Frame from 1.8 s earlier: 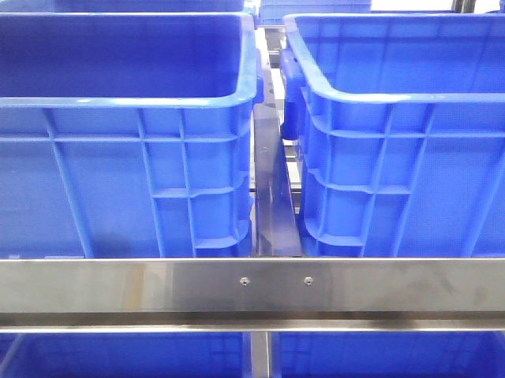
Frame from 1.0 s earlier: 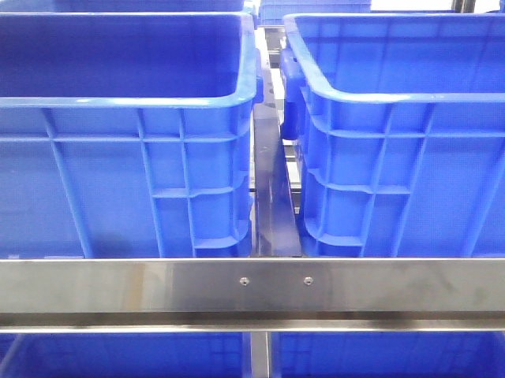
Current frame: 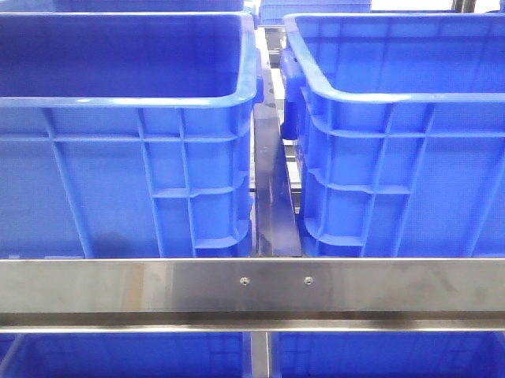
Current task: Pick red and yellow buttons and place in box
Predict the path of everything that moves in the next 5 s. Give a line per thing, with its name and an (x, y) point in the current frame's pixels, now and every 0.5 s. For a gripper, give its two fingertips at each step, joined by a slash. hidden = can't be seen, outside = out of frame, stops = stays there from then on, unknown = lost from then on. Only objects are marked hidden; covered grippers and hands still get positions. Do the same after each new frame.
left gripper: outside outside outside outside (89, 134)/(151, 129) (107, 143)/(141, 138) (108, 102)/(138, 94) (109, 69)/(136, 60) outside outside outside

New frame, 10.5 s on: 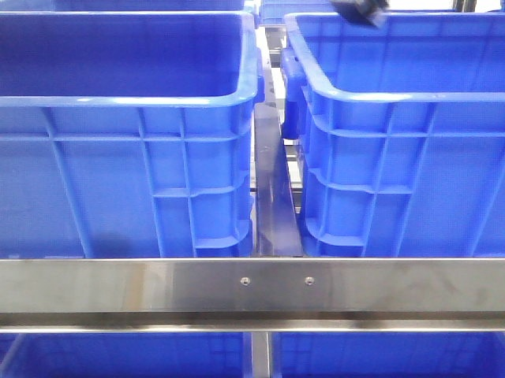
red push button: (361, 2) (432, 38) (413, 84) hidden hidden hidden hidden (419, 112) stops
right gripper: outside (423, 8)/(453, 9) (392, 60)/(426, 60) (392, 74)/(426, 74) (392, 88)/(426, 89) (392, 102)/(428, 104) (393, 96)/(440, 97) (406, 25)/(456, 23) outside outside outside

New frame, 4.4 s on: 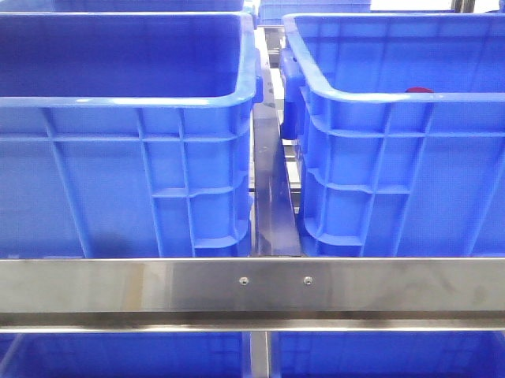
left gripper: outside outside outside outside (0, 85)/(37, 81) (0, 119)/(26, 116) (0, 146)/(23, 143) (0, 140)/(16, 137) (0, 132)/(9, 129) outside outside

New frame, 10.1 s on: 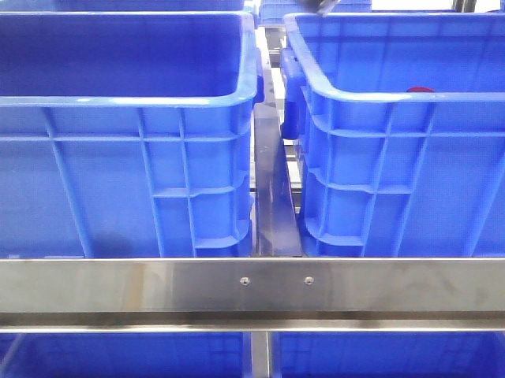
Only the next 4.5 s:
yellow push button: (318, 0) hidden hidden (501, 93) hidden hidden hidden hidden hidden hidden
right gripper: outside outside outside (489, 72)/(503, 75) (480, 85)/(503, 88) (469, 91)/(503, 94) (461, 89)/(503, 91) outside outside outside

